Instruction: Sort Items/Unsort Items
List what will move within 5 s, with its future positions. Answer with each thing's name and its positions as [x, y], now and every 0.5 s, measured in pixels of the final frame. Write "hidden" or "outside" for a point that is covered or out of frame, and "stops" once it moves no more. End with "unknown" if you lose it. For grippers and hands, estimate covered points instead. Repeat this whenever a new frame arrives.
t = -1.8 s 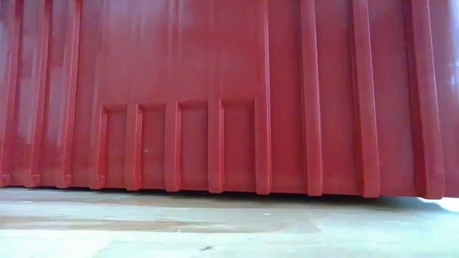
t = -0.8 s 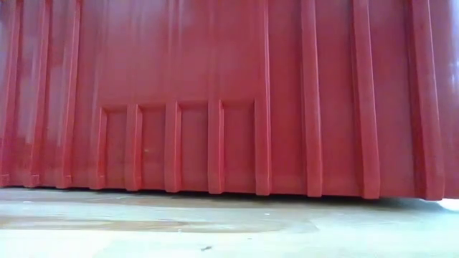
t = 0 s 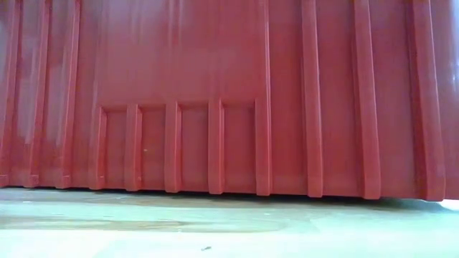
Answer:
red ribbed plastic bin: [235, 95] [235, 95] [235, 95] [235, 95] [235, 95] [238, 95] [243, 95] [247, 95] [249, 95] [253, 96] [256, 96]

